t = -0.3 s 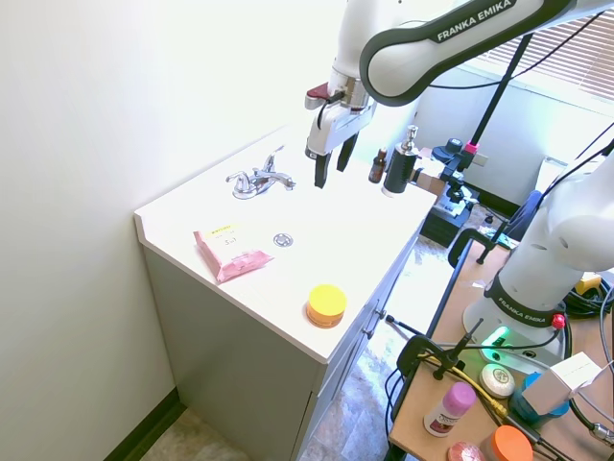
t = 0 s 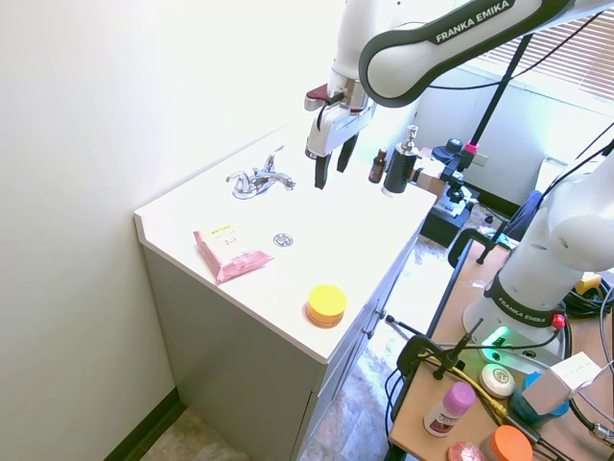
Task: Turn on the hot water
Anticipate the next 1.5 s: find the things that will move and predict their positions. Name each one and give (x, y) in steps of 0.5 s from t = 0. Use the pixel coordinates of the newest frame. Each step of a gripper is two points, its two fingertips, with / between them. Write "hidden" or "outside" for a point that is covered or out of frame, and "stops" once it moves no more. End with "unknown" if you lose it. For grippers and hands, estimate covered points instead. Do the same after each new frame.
robot gripper: (319, 188)/(341, 172) (263, 178)/(292, 161) (228, 174)/(260, 157) (228, 181)/(258, 163)

